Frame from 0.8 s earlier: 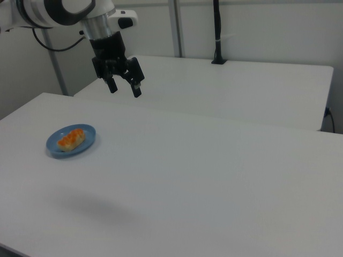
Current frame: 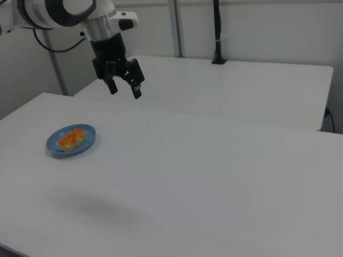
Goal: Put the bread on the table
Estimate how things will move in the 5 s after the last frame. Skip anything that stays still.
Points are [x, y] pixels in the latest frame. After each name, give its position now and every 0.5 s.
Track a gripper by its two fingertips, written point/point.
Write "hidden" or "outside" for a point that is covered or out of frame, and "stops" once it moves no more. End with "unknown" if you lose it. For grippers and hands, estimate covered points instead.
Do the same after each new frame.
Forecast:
golden bread roll: [71, 140] [71, 140] [71, 140] [71, 140] [71, 140] [71, 140] [71, 140] [71, 140] [79, 133] [91, 125] [114, 131]
gripper: [138, 97]/[116, 93] [136, 97]/[114, 94] [132, 104]/[109, 102] [109, 103]/[86, 102] [91, 115]/[73, 110] [80, 127]/[65, 120] [72, 135]/[58, 127] [74, 139]/[59, 132] [71, 143]/[63, 140] [93, 128]/[89, 125] [132, 130]/[127, 129]

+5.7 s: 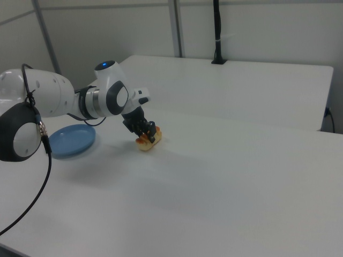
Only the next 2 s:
gripper: [152, 142]/[144, 140] [157, 122]/[140, 115] [137, 104]/[120, 97] [129, 95]/[110, 89] [138, 96]/[116, 91]

